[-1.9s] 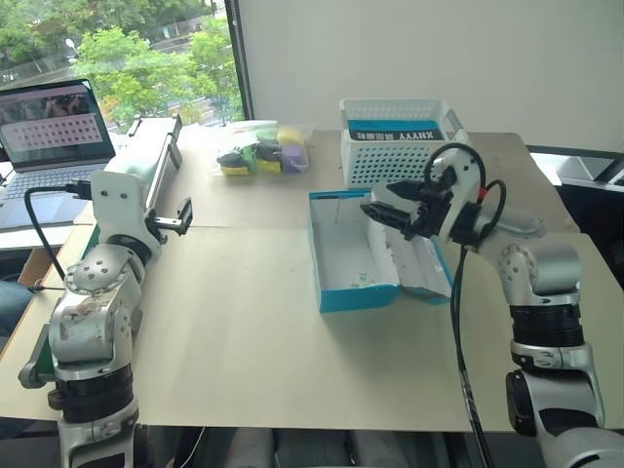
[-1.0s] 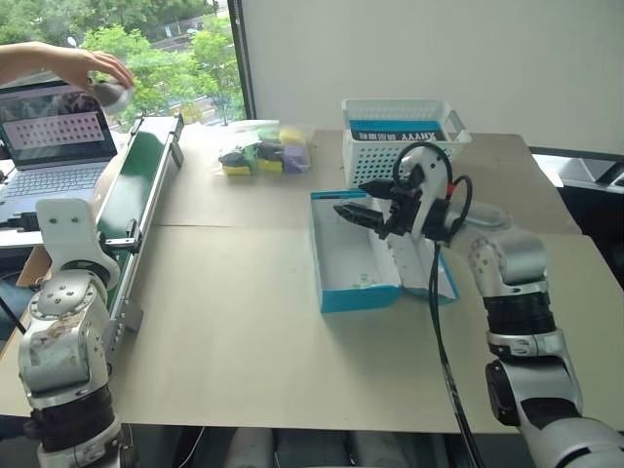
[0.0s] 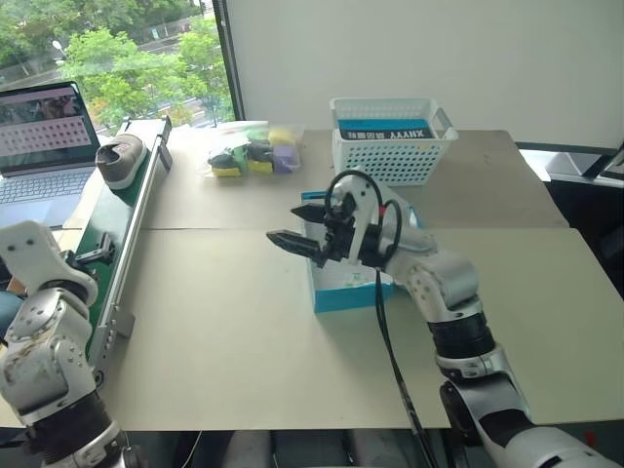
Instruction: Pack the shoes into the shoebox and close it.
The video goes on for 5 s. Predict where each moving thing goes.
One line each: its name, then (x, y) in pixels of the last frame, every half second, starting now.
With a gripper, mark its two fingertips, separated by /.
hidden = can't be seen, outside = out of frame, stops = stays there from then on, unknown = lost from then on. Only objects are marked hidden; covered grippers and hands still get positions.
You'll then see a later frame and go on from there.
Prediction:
grey sneaker: (121, 161) (115, 188) (100, 217) (128, 213) (265, 154) (313, 134) (320, 141) (355, 165) (342, 184) (330, 202) (354, 259)
left gripper: (61, 244)/(106, 234) (57, 253)/(99, 247) (79, 242)/(119, 248) (106, 233)/(136, 243) (228, 180)/(268, 191) (271, 164)/(319, 177) (266, 181)/(310, 189) (254, 207)/(291, 213) (257, 219)/(292, 230) (260, 231)/(294, 246) (262, 233)/(295, 250)
right gripper: (266, 234)/(291, 210) (247, 236)/(272, 208) (254, 235)/(280, 208) (272, 215)/(294, 195) (317, 128)/(319, 137) (337, 101)/(332, 117) (347, 113)/(342, 125) (374, 139)/(368, 144) (356, 156)/(355, 156) (339, 173)/(342, 167) (356, 235)/(360, 228)

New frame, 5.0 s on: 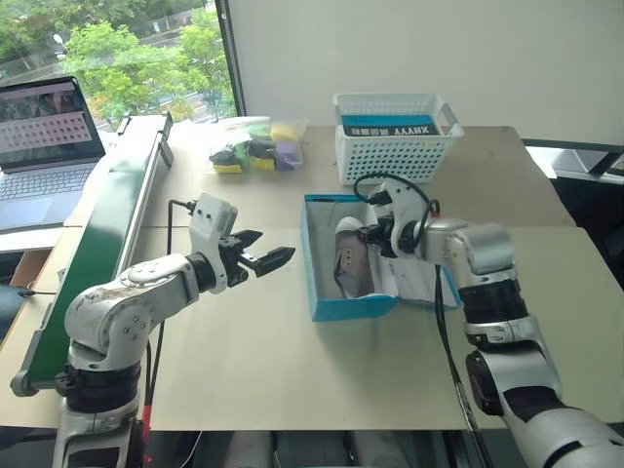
grey sneaker: (354, 259) (375, 260) stops
grey sneaker: hidden hidden hidden (133, 106) (137, 136) (125, 164) (107, 199) (100, 226) (143, 189) (212, 169) (271, 168)
left gripper: (262, 233)/(295, 250) (265, 234)/(297, 250) (258, 233)/(292, 249) (142, 224)/(185, 225) (83, 255)/(127, 254) (60, 256)/(103, 249) (65, 220)/(101, 219) (85, 224)/(108, 227) (125, 187)/(139, 191) (195, 166)/(207, 169) (255, 168)/(267, 171)
right gripper: (356, 235)/(360, 228) (371, 245)/(363, 232) (335, 178)/(344, 163) (266, 197)/(287, 167) (215, 234)/(240, 202) (212, 258)/(233, 222) (224, 254)/(246, 221) (234, 249)/(258, 217) (237, 234)/(264, 207) (259, 177)/(281, 172) (295, 147)/(300, 157)

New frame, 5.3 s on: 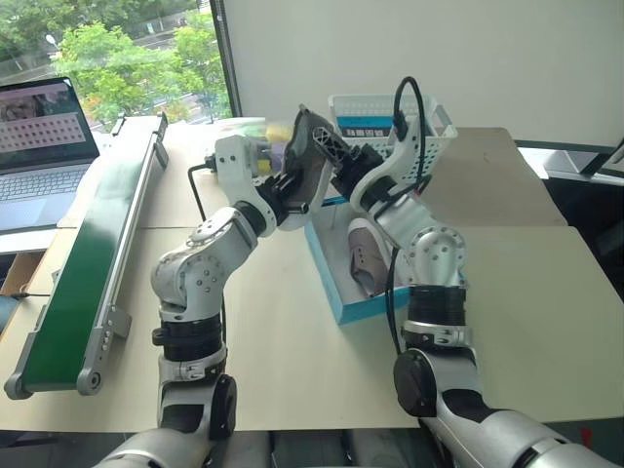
grey sneaker: (375, 260) (375, 260) (375, 260) (377, 262) (383, 270) (385, 269) (388, 268) stops
grey sneaker: (306, 168) (312, 170) (336, 200) (360, 246) (359, 270) stops
left gripper: (291, 169)/(302, 173) (279, 173)/(294, 175) (258, 192)/(277, 190) (252, 198)/(270, 193) (255, 207)/(273, 202) (258, 218)/(277, 219) (261, 230)/(280, 236) (294, 251)/(308, 264) (309, 239)/(318, 258) (307, 231)/(314, 252) (303, 232)/(309, 254)
right gripper: (316, 130)/(311, 147) (329, 137)/(324, 145) (344, 169)/(343, 170) (352, 217)/(357, 212) (346, 244)/(351, 238) (344, 240)/(356, 224) (343, 237)/(361, 210) (400, 269)/(425, 253) (431, 324)/(462, 320) (435, 324)/(458, 329) (437, 306)/(451, 310)

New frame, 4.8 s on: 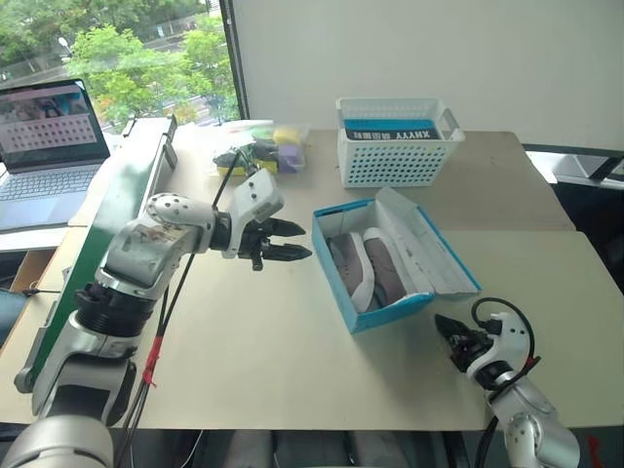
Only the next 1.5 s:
blue shoebox with hinged lid: (388, 261) (388, 261) (400, 240) (365, 261)
left gripper: (305, 232)/(312, 254) (299, 233)/(305, 254) (305, 229)/(312, 251) (315, 218)/(324, 241)
right gripper: (435, 315)/(449, 320) (441, 292)/(453, 295) (453, 255)/(468, 250) (367, 261)/(376, 262)

